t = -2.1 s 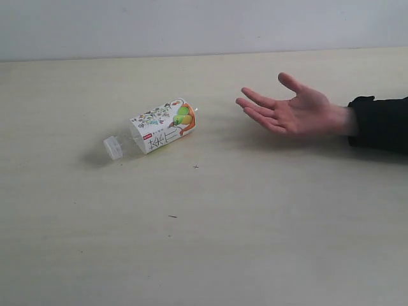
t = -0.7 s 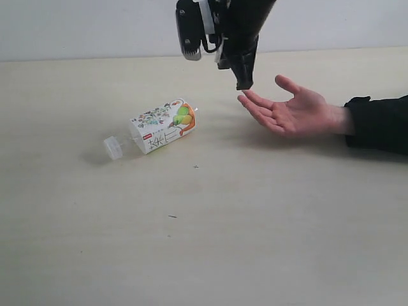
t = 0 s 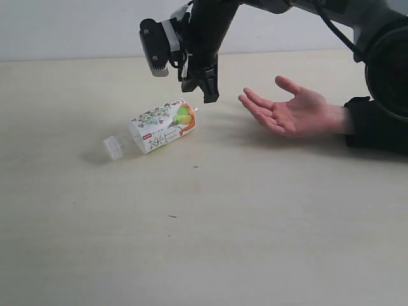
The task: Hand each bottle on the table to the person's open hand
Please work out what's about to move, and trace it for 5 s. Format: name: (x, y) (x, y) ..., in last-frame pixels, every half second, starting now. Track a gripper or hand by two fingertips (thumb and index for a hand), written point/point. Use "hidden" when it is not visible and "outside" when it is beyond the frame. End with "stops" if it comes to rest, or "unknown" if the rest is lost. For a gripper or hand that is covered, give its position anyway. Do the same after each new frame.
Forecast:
clear bottle with fruit label: (155, 128) (155, 128) (155, 129) (156, 127) (173, 95) (223, 79) (288, 87) (299, 93) (294, 100) (323, 76) (347, 56)
person's hand: (277, 78)/(245, 90) (277, 78)/(245, 90) (277, 78)/(245, 90) (277, 79)/(246, 90) (277, 79)/(246, 91) (277, 79)/(245, 90) (277, 79)/(245, 90) (279, 79)/(245, 89) (279, 78)/(245, 89) (311, 42)/(286, 54) (337, 13)/(318, 26)
robot's right gripper: (188, 91)/(184, 80) (179, 131)/(168, 96) (179, 133)/(167, 98) (180, 142)/(175, 114) (177, 129)/(190, 104) (230, 64)/(258, 41) (274, 110)/(310, 97) (285, 114)/(323, 102) (280, 123)/(320, 111) (275, 106)/(332, 89) (396, 13)/(398, 12)

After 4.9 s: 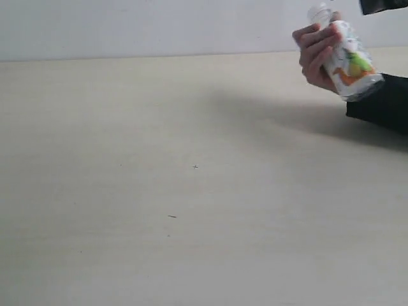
robot's right gripper: (367, 4)/(376, 3) outside outside outside outside outside outside outside outside outside outside

